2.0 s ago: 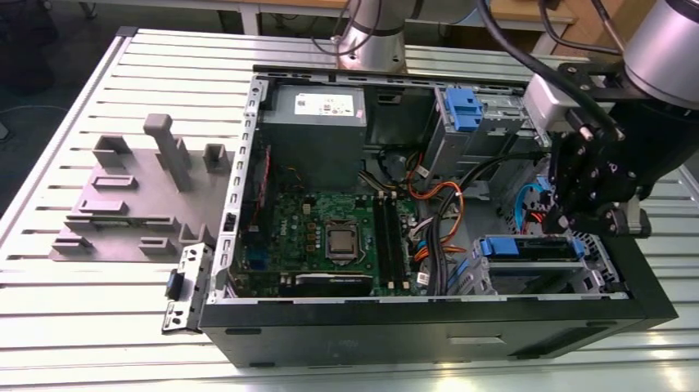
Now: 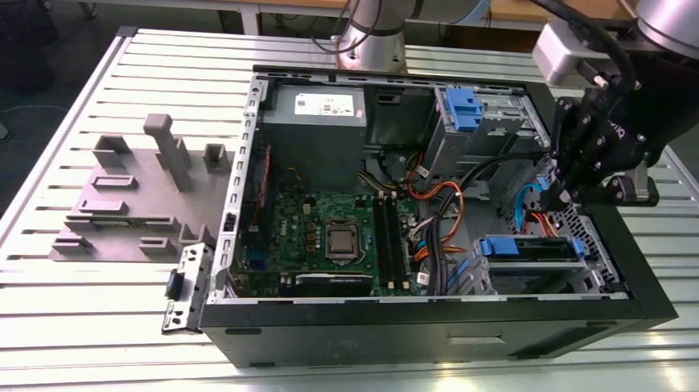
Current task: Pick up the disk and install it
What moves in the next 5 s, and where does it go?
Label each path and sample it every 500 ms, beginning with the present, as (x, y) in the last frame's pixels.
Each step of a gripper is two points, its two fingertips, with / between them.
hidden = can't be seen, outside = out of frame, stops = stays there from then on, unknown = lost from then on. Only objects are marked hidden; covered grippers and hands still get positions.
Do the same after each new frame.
gripper: (552, 207)/(552, 207) (551, 202)/(551, 202) (549, 198)/(549, 198) (546, 194)/(547, 194) (546, 191)/(546, 192) (546, 191)/(547, 191) (547, 192)/(548, 193) (546, 189)/(551, 199) (545, 187)/(553, 202) (544, 191)/(552, 205) (542, 195)/(551, 210)

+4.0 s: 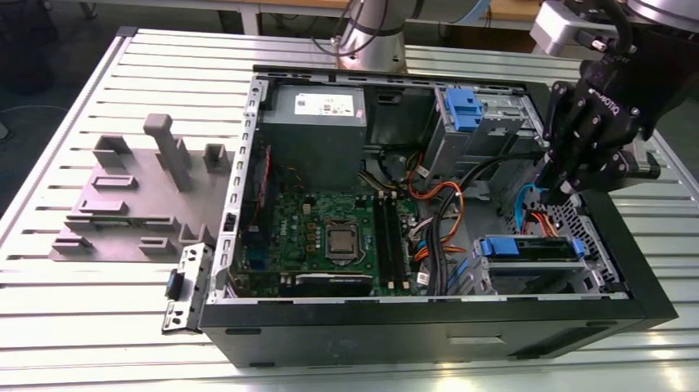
gripper: (545, 187)/(553, 202) (544, 191)/(552, 205) (542, 195)/(551, 210) (541, 196)/(549, 211) (540, 197)/(548, 211) (540, 198)/(548, 212) (541, 204)/(543, 209) stops

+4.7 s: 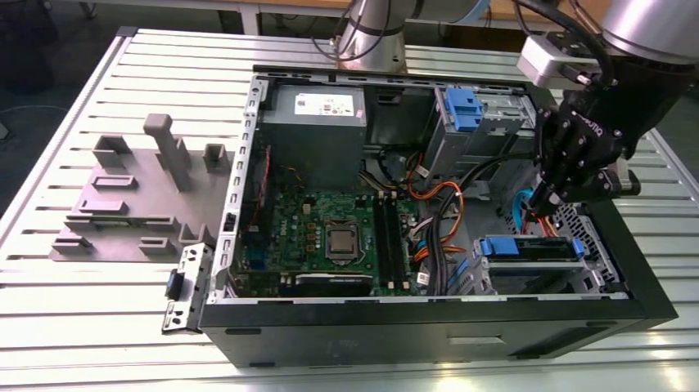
gripper: (538, 205)/(544, 214) (537, 210)/(540, 214) (533, 211)/(536, 216) (534, 216)/(537, 221) (533, 216)/(536, 221) (534, 219)/(536, 224) (535, 222)/(537, 226) (536, 226)/(539, 231) (537, 230)/(540, 235) stops

